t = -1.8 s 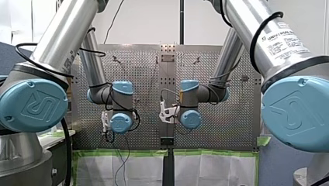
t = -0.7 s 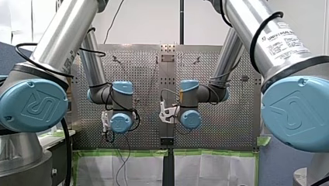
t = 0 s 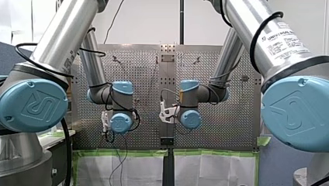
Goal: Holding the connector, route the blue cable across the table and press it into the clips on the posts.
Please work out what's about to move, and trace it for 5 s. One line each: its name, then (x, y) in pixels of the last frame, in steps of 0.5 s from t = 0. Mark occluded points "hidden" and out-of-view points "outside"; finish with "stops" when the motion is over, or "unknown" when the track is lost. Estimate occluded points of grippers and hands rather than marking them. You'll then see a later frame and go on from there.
blue cable with connector: (117, 159) (117, 159) (116, 159) (116, 159) (115, 159) (114, 155) (113, 151) (111, 147) (109, 144) stops
robot's left gripper: (134, 112) (134, 112) (134, 112) (127, 113) (127, 113) (124, 103) (123, 90) (120, 76) (112, 67) (112, 65) (109, 60)
robot's right gripper: (176, 111) (172, 119) (173, 134) (176, 126) (175, 125) (168, 102) (162, 80) (157, 77) (151, 70) (148, 64) (146, 62)

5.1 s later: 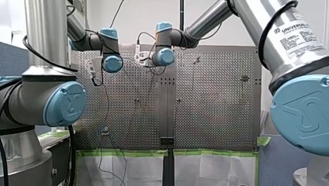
robot's left gripper: (109, 59) (107, 59) (104, 58) (103, 57) (103, 58) (103, 63) (103, 65) (103, 69) (104, 70) (102, 71) (104, 62)
robot's right gripper: (145, 63) (143, 64) (142, 55) (141, 60) (142, 59) (144, 57) (144, 59) (144, 68) (145, 71) stops

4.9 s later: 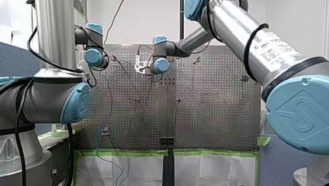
blue cable with connector: (110, 142) (109, 142) (109, 142) (110, 143) (110, 143) (110, 143) (109, 143) (108, 141) (108, 139) (108, 138) (109, 136)
robot's left gripper: (104, 62) (105, 62) (117, 57) (121, 58) (126, 59) (126, 59) (123, 62) (122, 70) (121, 79) (122, 89) (124, 99)
robot's right gripper: (146, 71) (147, 72) (148, 72) (149, 72) (149, 72) (150, 72) (150, 73) (151, 81) (154, 89) (153, 94) (153, 98)

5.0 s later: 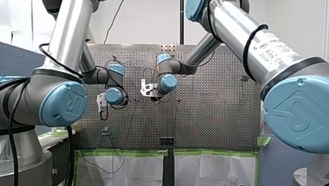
blue cable with connector: (109, 136) (112, 134) (112, 133) (111, 132) (111, 131) (111, 130) stops
robot's left gripper: (124, 99) (126, 101) (127, 100) (128, 102) (127, 99) (126, 102) (126, 102) (127, 100) (130, 100) (140, 96) (149, 92)
robot's right gripper: (153, 98) (155, 99) (157, 98) (161, 97) (165, 97) (165, 97) (164, 97) (164, 97) (165, 98) stops

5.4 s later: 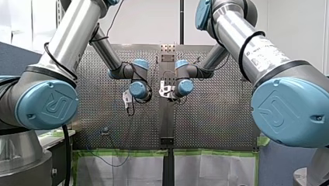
blue cable with connector: (112, 127) (112, 127) (112, 127) (112, 127) (113, 125) (114, 122) (117, 115) (123, 105) (125, 99) (126, 96) (127, 94)
robot's left gripper: (148, 95) (148, 100) (148, 97) (147, 97) (147, 93) (146, 85) (144, 72) (146, 53) (147, 57) (148, 59) (147, 62)
robot's right gripper: (170, 98) (169, 98) (169, 98) (169, 98) (170, 87) (170, 75) (173, 63) (173, 54) (175, 55) (175, 59) (179, 62)

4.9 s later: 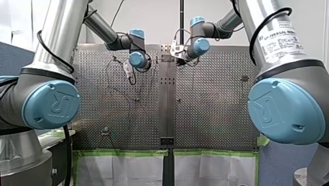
robot's left gripper: (148, 63) (146, 62) (145, 62) (145, 66) (146, 63) (149, 57) (155, 50) (163, 54) (165, 58) (167, 52) (168, 60)
robot's right gripper: (178, 62) (182, 61) (185, 62) (185, 61) (187, 59) stops

